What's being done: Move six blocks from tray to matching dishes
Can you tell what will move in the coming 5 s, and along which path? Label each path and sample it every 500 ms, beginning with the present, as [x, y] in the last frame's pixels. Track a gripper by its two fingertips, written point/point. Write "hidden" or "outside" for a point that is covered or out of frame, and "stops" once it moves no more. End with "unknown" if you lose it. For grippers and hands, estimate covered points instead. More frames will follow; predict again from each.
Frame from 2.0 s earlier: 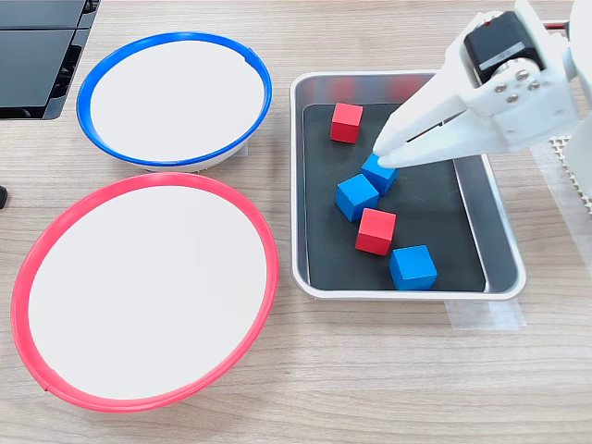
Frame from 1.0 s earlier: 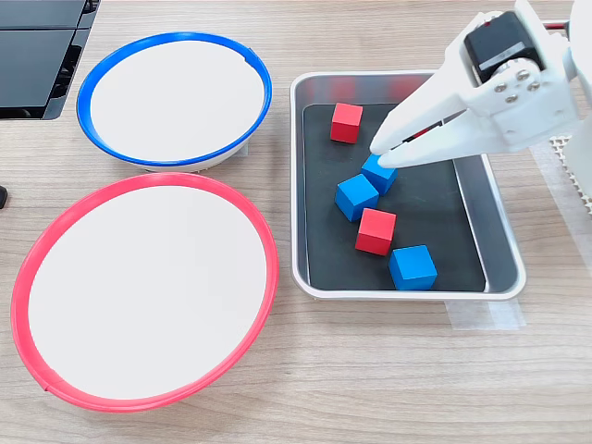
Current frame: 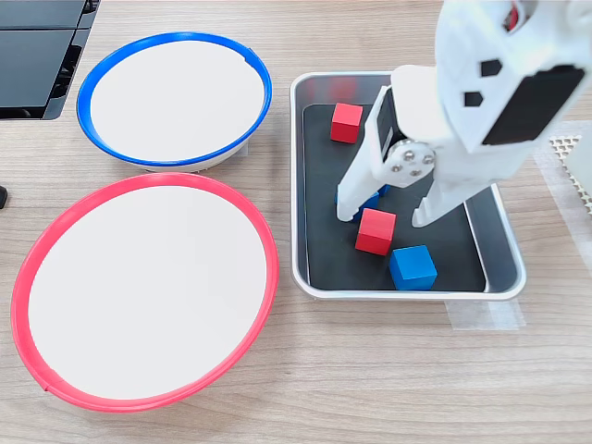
red block: [376, 231] [263, 229] [174, 261] [130, 294] stops
blue block: [413, 268] [413, 268] [413, 268] [413, 268] [420, 265] [437, 259] [249, 131] [178, 95] [172, 94] stops
blue block: [356, 197] [356, 197] [356, 197] [356, 197] [356, 197] [356, 197] [356, 197] [356, 197] [356, 197] [357, 198] [288, 138]
gripper: [410, 226]/[365, 222] [347, 186]/[344, 187] [189, 289]/[143, 291] [407, 201]/[406, 201] [454, 230]/[407, 247] [447, 253]/[437, 257] [230, 111]/[226, 110] [225, 123]/[195, 115] [395, 169]/[369, 178] [383, 197]/[359, 212] [382, 162]/[379, 164]

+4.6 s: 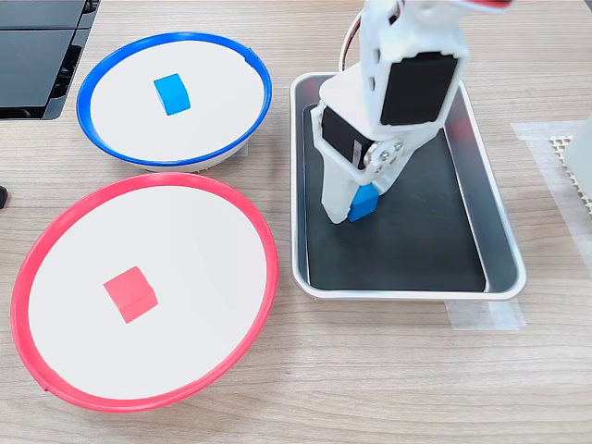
blue block: [357, 198] [270, 123] [182, 96] [148, 115] stops
blue block: hidden hidden [381, 169] [381, 169] [381, 169] [328, 147] [240, 111] [190, 100] [198, 127] [200, 132] [200, 132]
gripper: [378, 199]/[354, 214] [359, 126]/[356, 128] [220, 123]/[196, 120] [344, 106]/[343, 105] [417, 166]/[371, 150] [407, 178]/[379, 170] [338, 107]/[334, 107] [196, 109]/[189, 106] [342, 77]/[337, 77] [379, 115]/[346, 116] [367, 132]/[355, 133]

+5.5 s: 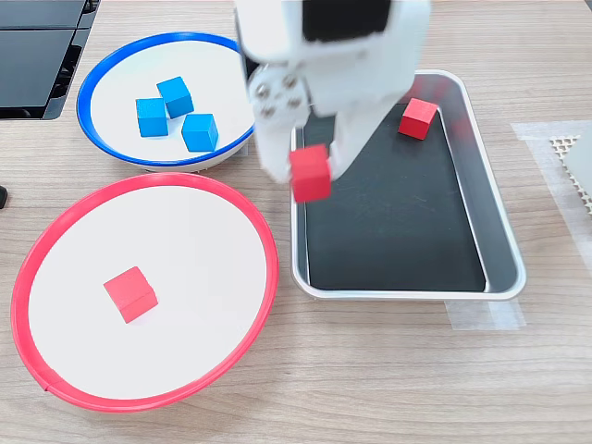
red block: [130, 294] [127, 284] [124, 276] stops
red block: [310, 173] [178, 289] [153, 303] [153, 303] [153, 302] [152, 298] [152, 294] stops
red block: [417, 118] [417, 118] [417, 118] [417, 118] [387, 144] [295, 220] [203, 296] [160, 331] stops
gripper: [334, 163]/[331, 163] [209, 295]/[148, 299] [416, 127]/[416, 127] [437, 91]/[424, 101] [425, 116]/[415, 128] [307, 164]/[304, 165] [202, 281]/[147, 298] [254, 93]/[253, 92] [357, 157]/[357, 157] [365, 164]/[365, 164] [364, 163]/[364, 163]

